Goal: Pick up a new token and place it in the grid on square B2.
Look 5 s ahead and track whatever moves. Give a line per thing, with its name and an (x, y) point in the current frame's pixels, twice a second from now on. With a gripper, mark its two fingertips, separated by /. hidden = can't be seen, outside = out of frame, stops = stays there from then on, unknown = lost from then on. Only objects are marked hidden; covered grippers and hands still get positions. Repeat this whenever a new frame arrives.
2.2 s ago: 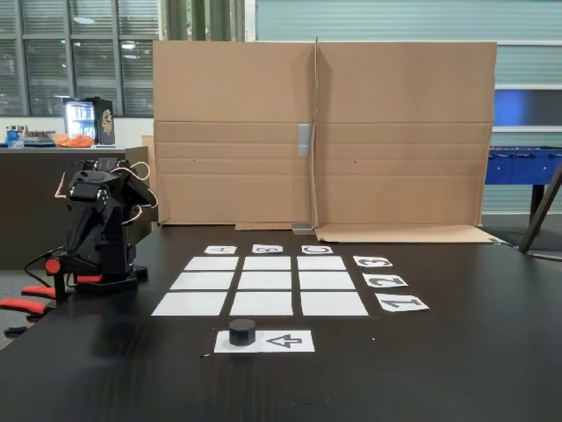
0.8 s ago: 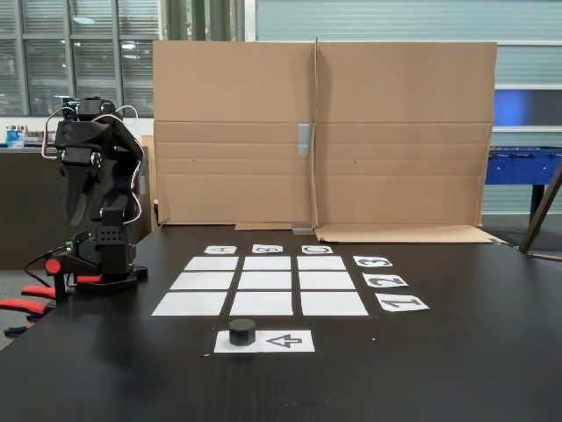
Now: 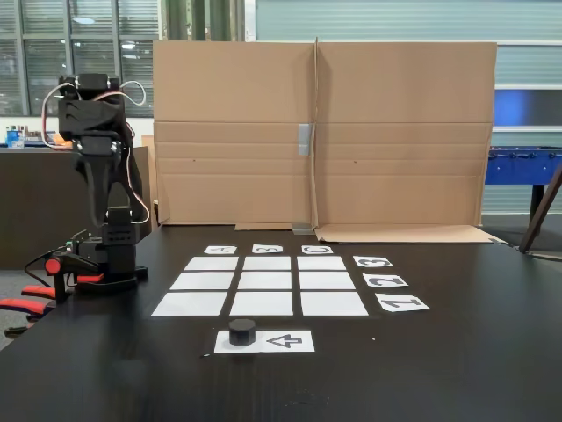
black cylindrical token: (242, 332) (242, 332) (242, 332) (242, 332) (242, 332) (242, 332) (242, 332) (242, 332) (242, 326) (241, 310) (240, 294)
gripper: (98, 230)/(99, 224) (158, 271)/(175, 273) (208, 283)/(231, 287) (235, 301)/(259, 306) (238, 315)/(263, 322) (238, 321)/(262, 329) (238, 326)/(262, 334) (235, 331)/(257, 339) (235, 333)/(254, 339) (235, 333)/(249, 338) (234, 326)/(248, 331)

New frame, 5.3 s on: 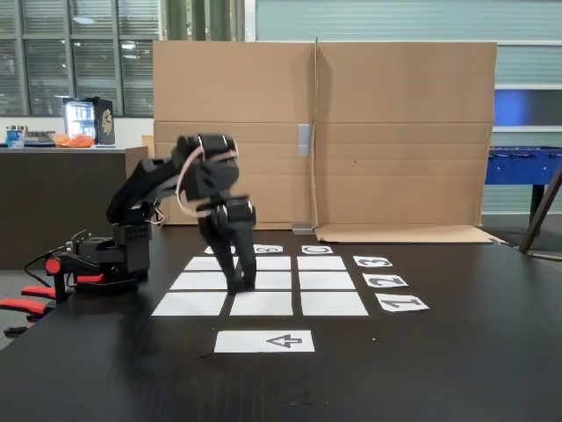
black cylindrical token: (240, 284) (245, 234) (250, 185) (254, 196) (257, 229) (258, 257) (261, 269) (263, 273) stops
gripper: (236, 290)/(249, 289) (233, 203)/(245, 192) (243, 181)/(257, 171) (247, 203)/(263, 197) (249, 232)/(266, 229) (249, 261)/(265, 262) (252, 270)/(269, 271) (255, 274)/(271, 275) (255, 274)/(271, 276) (254, 274)/(273, 276) (254, 268)/(280, 269)

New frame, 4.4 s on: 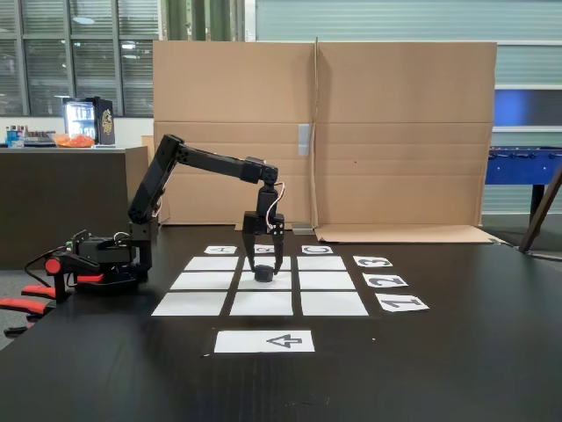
gripper: (255, 274)/(272, 276) (252, 271)/(277, 273) (256, 253)/(285, 252) (246, 219)/(276, 213) (207, 181)/(234, 162) (123, 164)/(132, 134) (90, 178)/(89, 147) (70, 209)/(67, 191) (63, 232)/(61, 223) (65, 262)/(63, 255) (68, 272)/(65, 265)

